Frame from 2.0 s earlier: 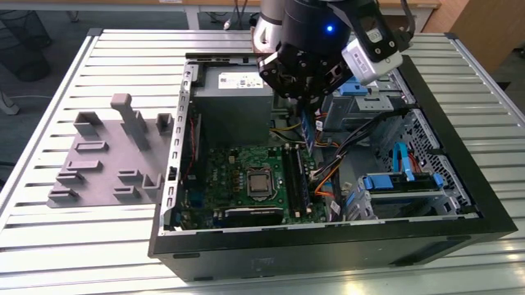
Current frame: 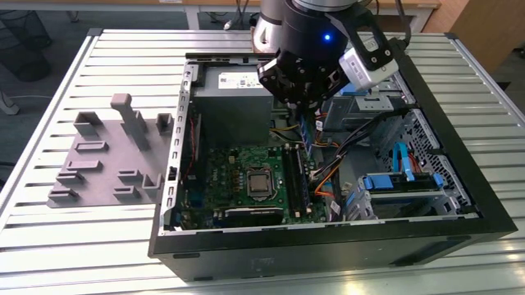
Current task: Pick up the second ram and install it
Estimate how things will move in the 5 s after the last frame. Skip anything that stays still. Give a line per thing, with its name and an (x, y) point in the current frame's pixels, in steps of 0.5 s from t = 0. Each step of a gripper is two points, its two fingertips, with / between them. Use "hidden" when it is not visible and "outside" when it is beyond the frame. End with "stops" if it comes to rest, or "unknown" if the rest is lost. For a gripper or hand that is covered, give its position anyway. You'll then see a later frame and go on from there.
blue RAM stick: (306, 133) (306, 133) (306, 133) (305, 135) (304, 138) (302, 143) (301, 147) (301, 149) (300, 151) stops
gripper: (298, 118)/(296, 118) (298, 118)/(296, 118) (298, 118)/(296, 118) (298, 119)/(295, 119) (297, 123)/(295, 123) (296, 126)/(294, 127) (296, 130)/(293, 130) (295, 133)/(293, 133) (295, 134)/(293, 134) stops

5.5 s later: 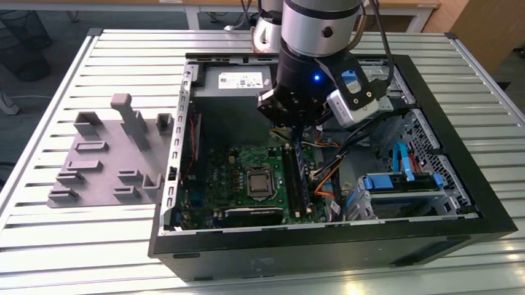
blue RAM stick: (299, 156) (299, 158) (298, 160) (298, 162) (298, 163) (299, 164) (299, 166) (298, 169) (297, 171) stops
gripper: (294, 138)/(292, 139) (294, 141)/(291, 141) (293, 144)/(290, 144) (292, 145)/(290, 145) (292, 145)/(290, 145) (293, 147)/(291, 147) (293, 149)/(291, 150) (292, 152)/(290, 152) (292, 155)/(290, 155) (291, 157)/(289, 157) (291, 160)/(289, 160)

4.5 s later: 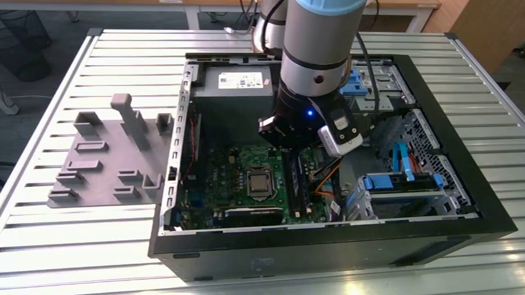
gripper: (291, 157)/(289, 157) (291, 160)/(289, 160) (290, 161)/(288, 161) (290, 161)/(288, 161) (290, 161)/(288, 161) (290, 162)/(288, 162) (290, 165)/(288, 165) stops

